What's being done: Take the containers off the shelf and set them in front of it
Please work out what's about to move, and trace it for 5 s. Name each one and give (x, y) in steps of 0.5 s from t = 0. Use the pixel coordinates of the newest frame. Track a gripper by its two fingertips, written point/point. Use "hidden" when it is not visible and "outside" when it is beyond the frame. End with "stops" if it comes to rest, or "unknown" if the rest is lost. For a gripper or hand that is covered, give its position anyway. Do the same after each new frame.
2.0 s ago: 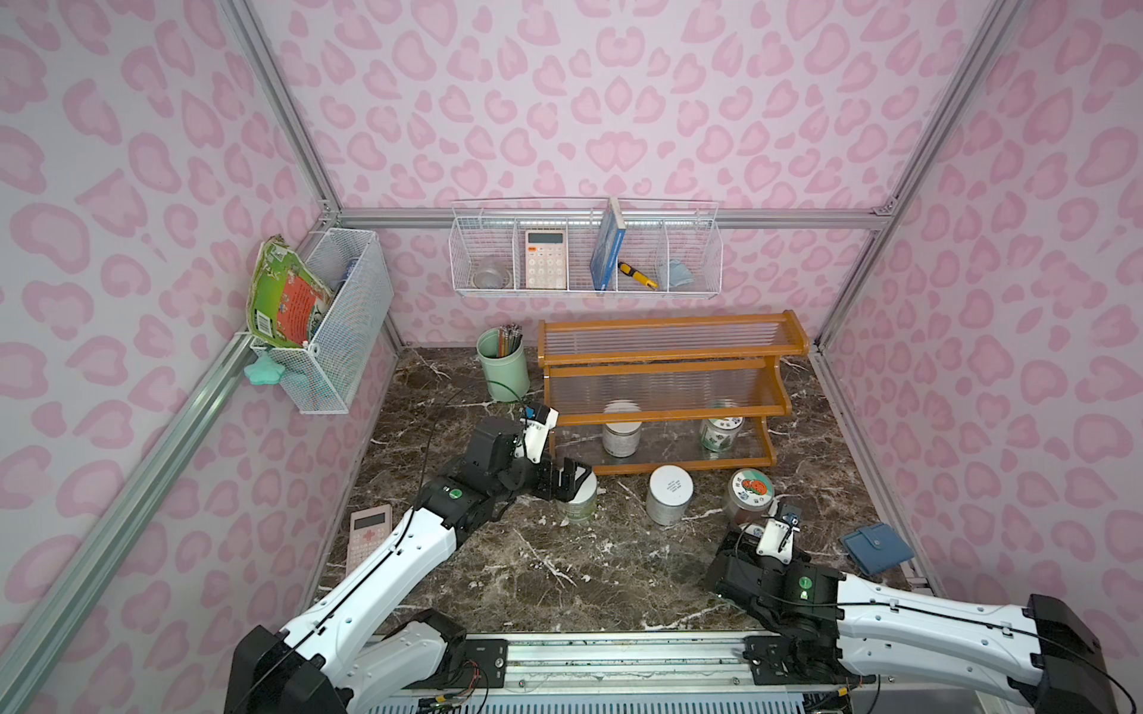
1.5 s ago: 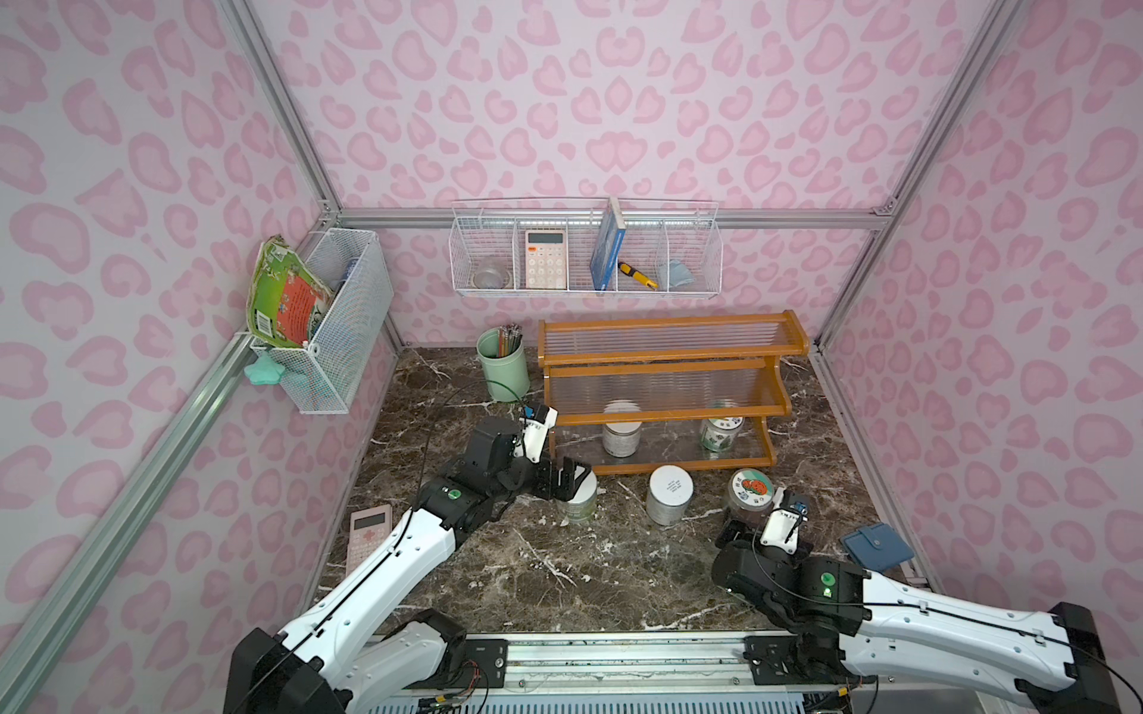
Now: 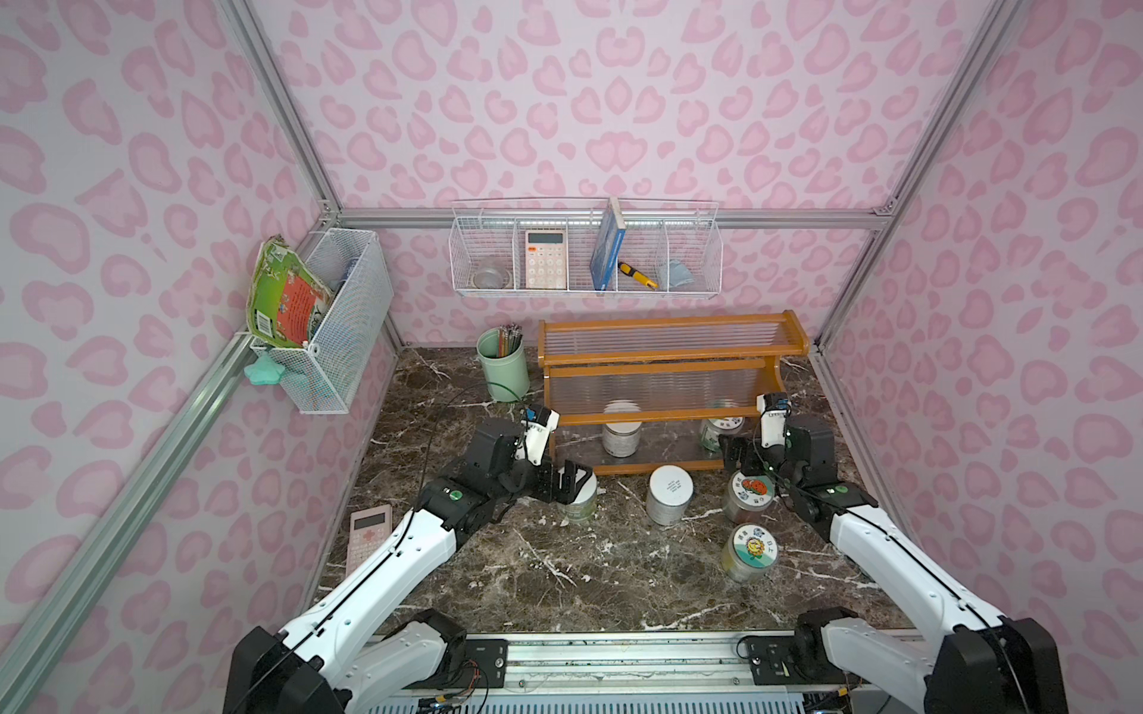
jar with green-leaf label lid: (720, 432) (720, 432) (720, 432) (720, 432) (720, 432) (720, 432) (717, 435) (714, 437) (713, 439) (715, 445) (716, 456)
right gripper: (720, 437)/(739, 466) (712, 432)/(732, 459) (705, 428)/(725, 451) (704, 425)/(723, 449) (705, 423)/(722, 449) (705, 421)/(721, 448) (704, 424)/(720, 451) (703, 428)/(719, 455) (701, 434)/(719, 460) (701, 444)/(726, 467) (702, 458)/(737, 474)

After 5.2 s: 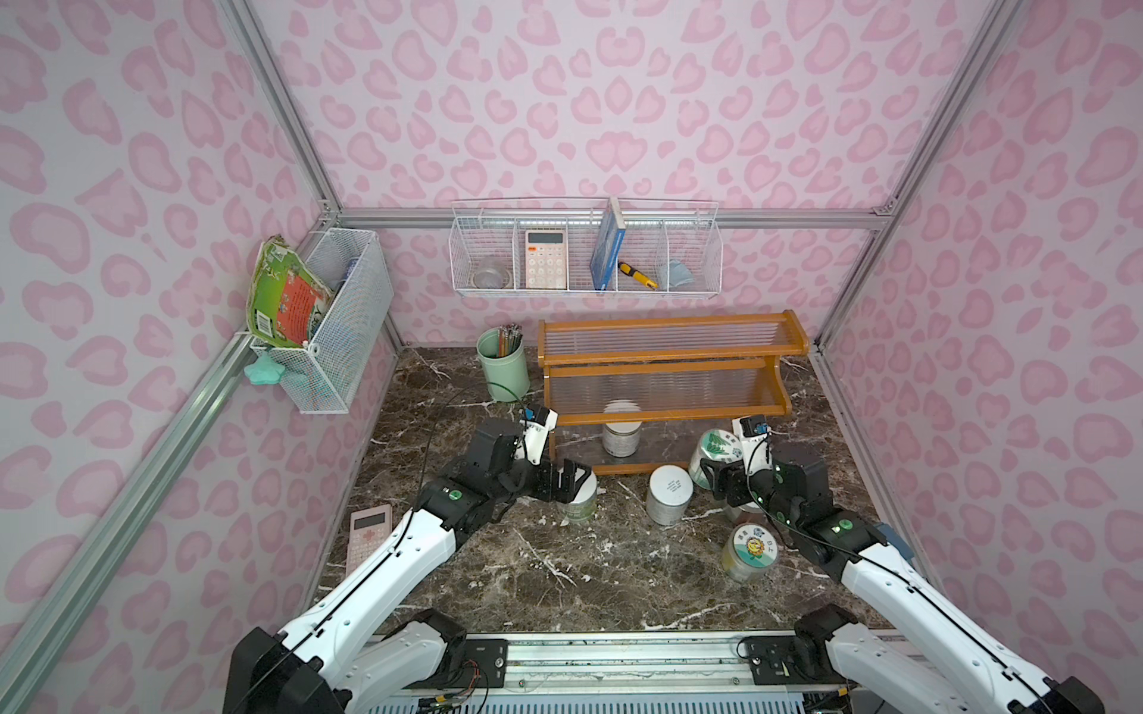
jar with green-leaf label lid: (716, 461) (698, 494) (683, 525) (679, 540) stops
left gripper: (591, 468)/(575, 502) (590, 468)/(573, 502) (589, 468)/(571, 502) (588, 468)/(570, 502) (588, 468)/(570, 502) (588, 467)/(571, 501) (593, 458)/(591, 485) (599, 446)/(619, 464) (594, 438)/(635, 452) (589, 430)/(651, 440) (591, 427)/(655, 435)
right gripper: (702, 464)/(741, 477) (683, 504)/(724, 507) (667, 539)/(710, 534) (665, 553)/(708, 545) (662, 554)/(708, 547) (658, 550)/(708, 540) (671, 524)/(708, 535) (692, 491)/(711, 531) (706, 477)/(730, 517) (720, 462)/(748, 503) (724, 459)/(753, 500)

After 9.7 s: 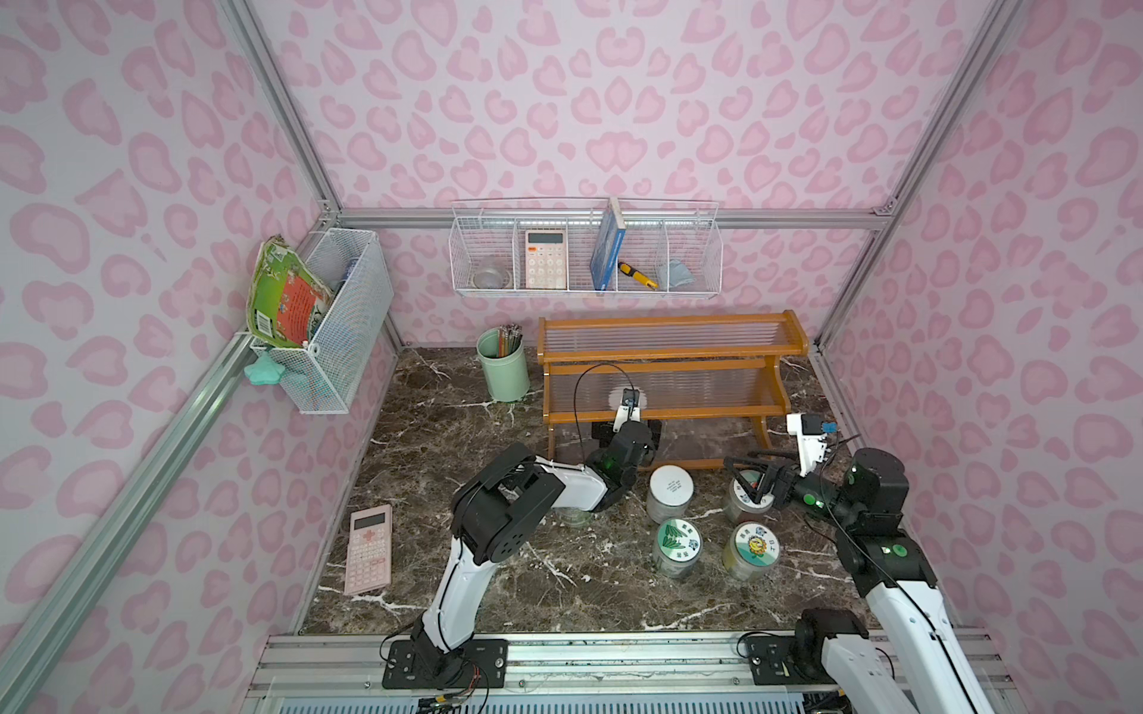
jar with white lid: (625, 411) (627, 409) (627, 410) (628, 415) (626, 423) (623, 432) (621, 434) (621, 436) (620, 439) stops
left gripper: (595, 419)/(659, 421) (597, 419)/(661, 421) (599, 419)/(658, 421) (600, 421)/(657, 423) (599, 424)/(656, 429) (595, 430)/(652, 437) (593, 434)/(650, 441) (591, 436)/(648, 443) (590, 439)/(648, 448) (588, 443)/(648, 452) (591, 446)/(652, 457)

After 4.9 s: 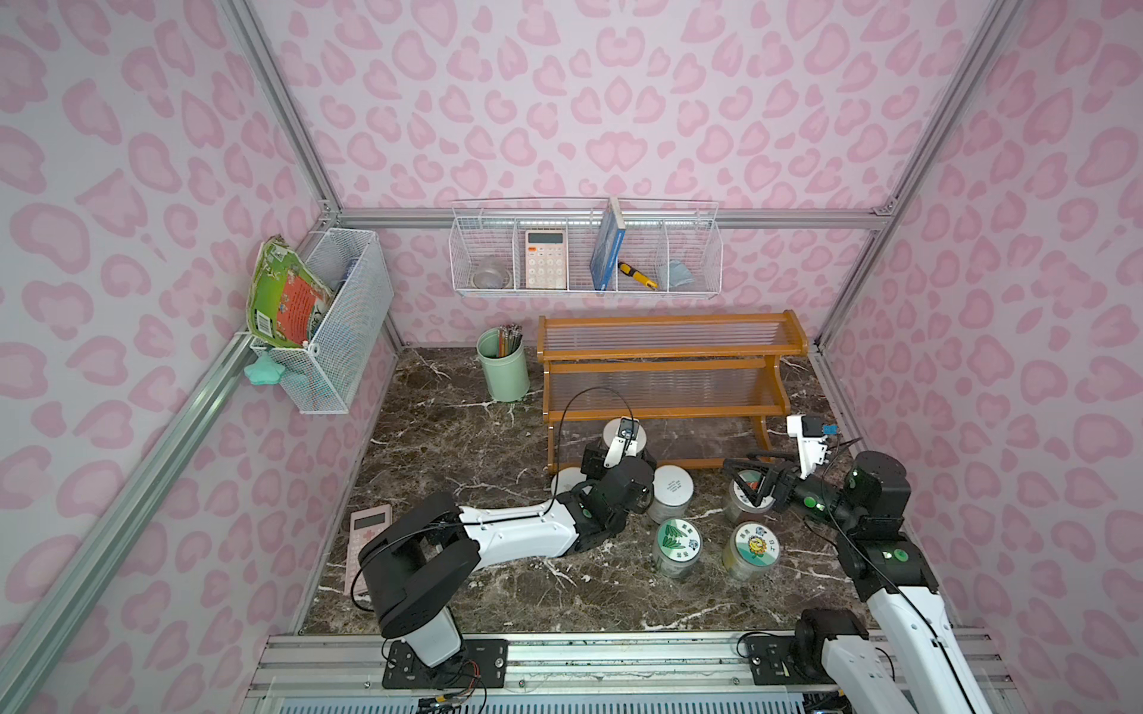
jar with white lid: (623, 446) (625, 452) (618, 475) (604, 509) (582, 534) (571, 545) (567, 553) stops
left gripper: (591, 444)/(652, 455) (591, 453)/(654, 462) (584, 478)/(648, 491) (569, 514)/(636, 527) (548, 540)/(614, 547) (538, 552)/(603, 558) (536, 559)/(599, 565) (540, 560)/(602, 565) (541, 553)/(608, 565) (535, 543)/(612, 554) (478, 511)/(568, 504)

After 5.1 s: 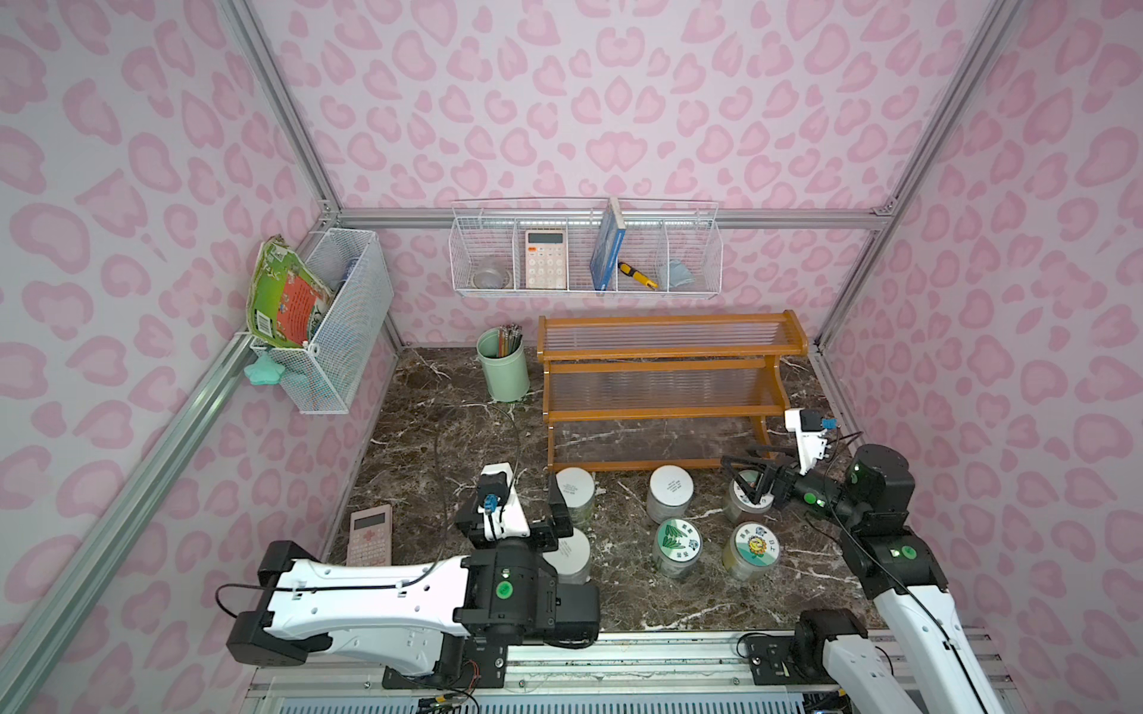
left gripper: (464, 503)/(557, 493) (434, 462)/(525, 471) (439, 438)/(524, 435) (431, 429)/(510, 421) (410, 431)/(482, 421) (416, 443)/(483, 434) (419, 444)/(484, 434) (420, 443)/(484, 432) (416, 437)/(480, 423) (414, 430)/(480, 414) (416, 439)/(480, 425)
right gripper: (721, 459)/(752, 500) (738, 432)/(761, 473) (766, 412)/(780, 453) (791, 414)/(790, 455) (784, 436)/(778, 471) (776, 438)/(768, 475) (765, 443)/(753, 479) stops

